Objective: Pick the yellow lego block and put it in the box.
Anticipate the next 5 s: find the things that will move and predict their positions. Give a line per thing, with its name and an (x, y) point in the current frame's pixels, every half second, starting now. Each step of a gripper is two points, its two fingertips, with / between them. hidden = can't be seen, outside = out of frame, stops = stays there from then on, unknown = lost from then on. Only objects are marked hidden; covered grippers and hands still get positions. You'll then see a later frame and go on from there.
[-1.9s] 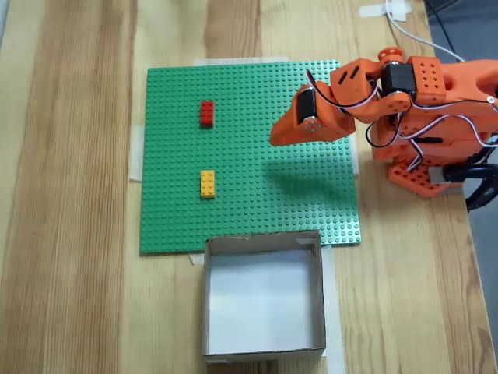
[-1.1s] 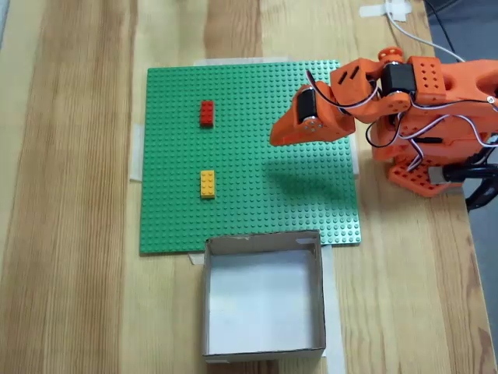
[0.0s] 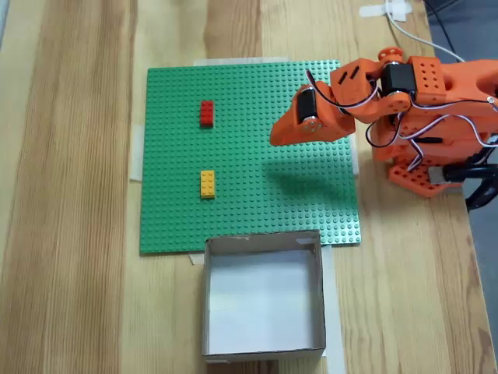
gripper: (275, 146)/(275, 146) (275, 146)/(275, 146) (275, 146)/(275, 146) (275, 146)/(275, 146) (275, 146)/(275, 146) (275, 146)/(275, 146) (275, 146)/(275, 146) (276, 136)/(276, 136) (266, 128)/(266, 128) (251, 134)/(251, 134) (235, 145)/(235, 145)

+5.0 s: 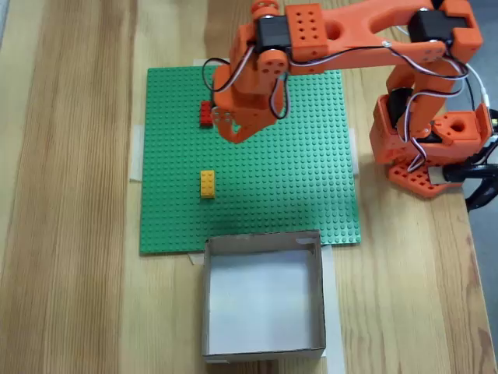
yellow lego block: (207, 185) (207, 185) (207, 185) (207, 185) (207, 185) (207, 185) (208, 184) (208, 184) (208, 184) (210, 182) (219, 170)
gripper: (235, 145)/(235, 145) (220, 157)/(213, 157) (222, 176)/(203, 177) (226, 183)/(201, 184) (222, 188)/(197, 189) (225, 187)/(206, 188) (220, 184)/(205, 185) (220, 186)/(206, 187) (222, 187)/(210, 187) (221, 186)/(212, 186) (222, 164)/(212, 163)

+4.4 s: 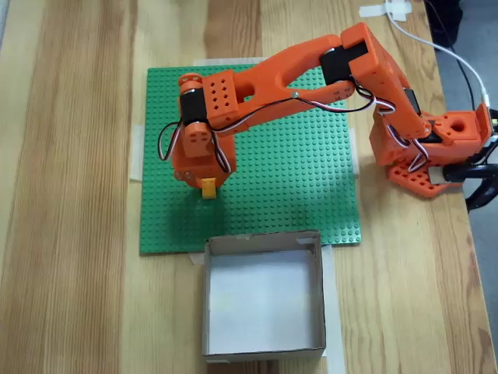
yellow lego block: (209, 185) (218, 173) (227, 161) (237, 182) (247, 225) (257, 263) (262, 278) (267, 293) (269, 306) (264, 312) (264, 312)
gripper: (220, 188)/(211, 188) (220, 167)/(210, 167) (231, 155)/(221, 154) (247, 179)/(236, 180) (260, 219)/(249, 222) (265, 263)/(254, 268) (269, 282)/(260, 288) (277, 291)/(267, 297) (275, 300)/(266, 305) (272, 307)/(263, 312) (274, 305)/(257, 314)

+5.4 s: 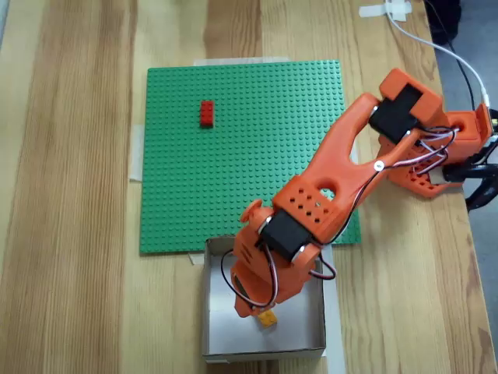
gripper: (274, 300)/(252, 311) (266, 270)/(245, 278) (239, 196)/(225, 197) (246, 124)/(237, 121) (273, 108)/(270, 106) (281, 133)/(281, 133) (277, 151)/(277, 151) stops

